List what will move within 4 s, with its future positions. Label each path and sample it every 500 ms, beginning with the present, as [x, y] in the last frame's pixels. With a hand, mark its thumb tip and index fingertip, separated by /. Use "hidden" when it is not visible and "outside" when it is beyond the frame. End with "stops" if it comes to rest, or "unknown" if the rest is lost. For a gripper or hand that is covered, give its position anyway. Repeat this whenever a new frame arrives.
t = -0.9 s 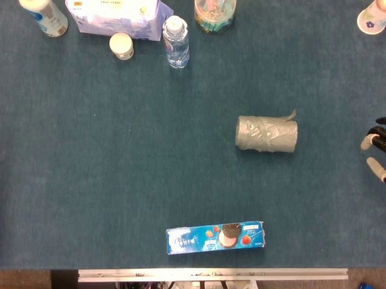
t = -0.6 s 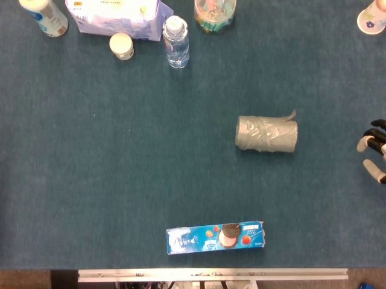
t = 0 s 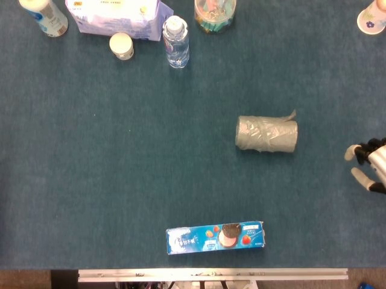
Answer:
robot hand: [353, 170]/[347, 158] [324, 157]/[311, 151] [301, 147]/[288, 135] [301, 135]/[288, 128] [299, 134]/[286, 126] [299, 133]/[286, 125] [300, 133]/[288, 125] [300, 135]/[288, 126] [323, 141]/[309, 128]

